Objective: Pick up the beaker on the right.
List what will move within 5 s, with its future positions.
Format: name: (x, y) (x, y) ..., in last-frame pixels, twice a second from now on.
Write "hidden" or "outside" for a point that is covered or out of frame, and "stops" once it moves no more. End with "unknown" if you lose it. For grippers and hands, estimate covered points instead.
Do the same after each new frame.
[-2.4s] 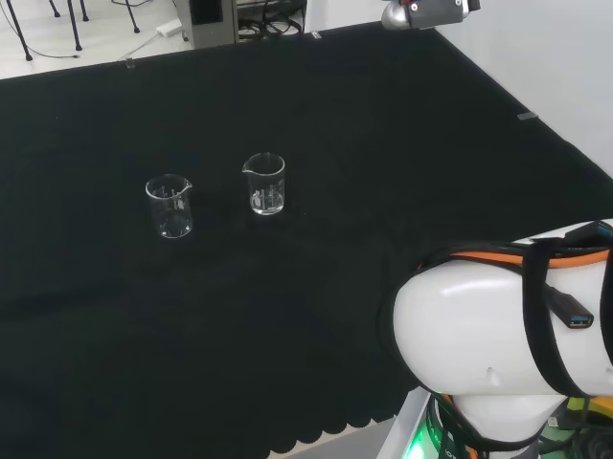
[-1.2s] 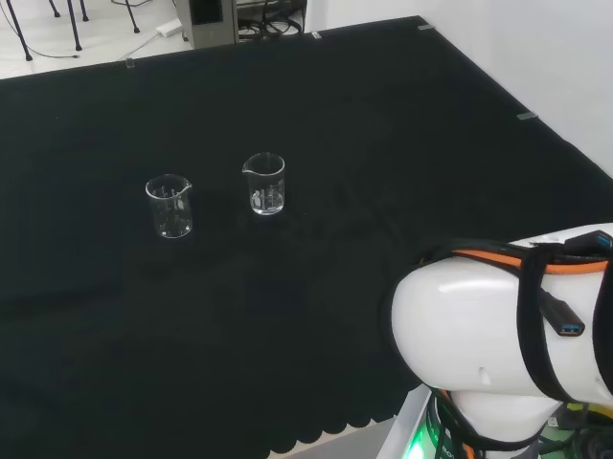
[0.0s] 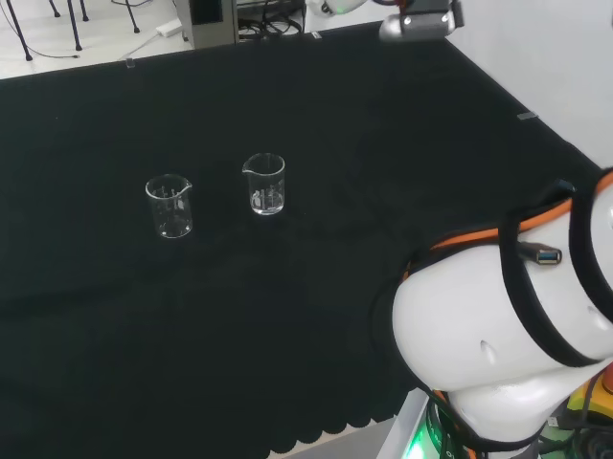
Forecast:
robot's hand: outside (307, 13) (290, 50) (289, 79) (303, 71) (281, 106) (271, 122) (276, 133) (274, 139) (269, 149) (267, 151)

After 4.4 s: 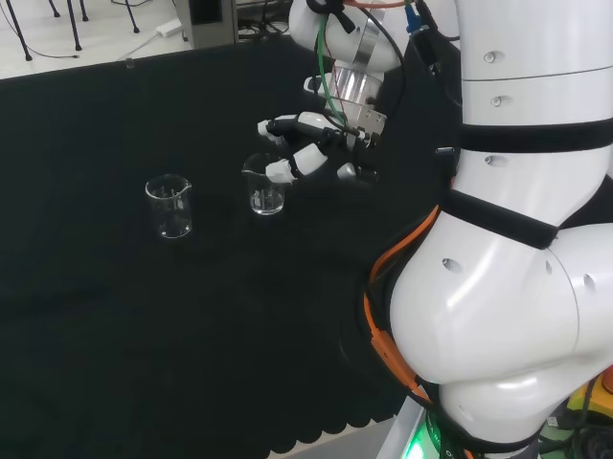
glass beaker with clear liquid: (265, 184) (265, 184) (265, 184) (265, 184) (265, 184) (265, 184) (265, 184) (260, 187) (263, 183) (268, 177) (271, 158)
robot's hand: (269, 147) (267, 152) (260, 154) (263, 158) (260, 165) (264, 163) (263, 167) (248, 175) (245, 187) (248, 183) (255, 148)

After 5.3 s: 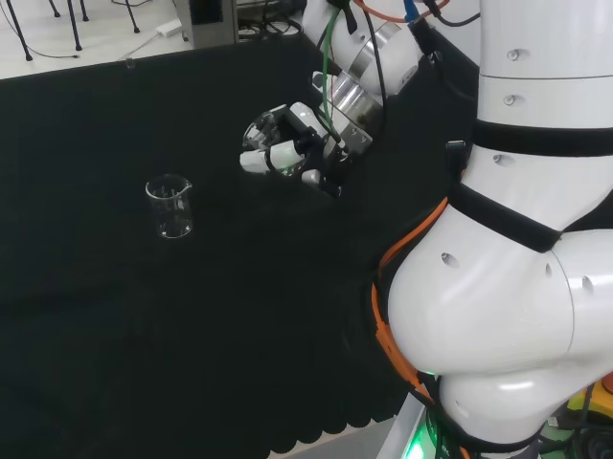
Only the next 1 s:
glass beaker with clear liquid: (273, 144) (271, 140) (262, 138)
robot's hand: (252, 149) (252, 143) (241, 142)

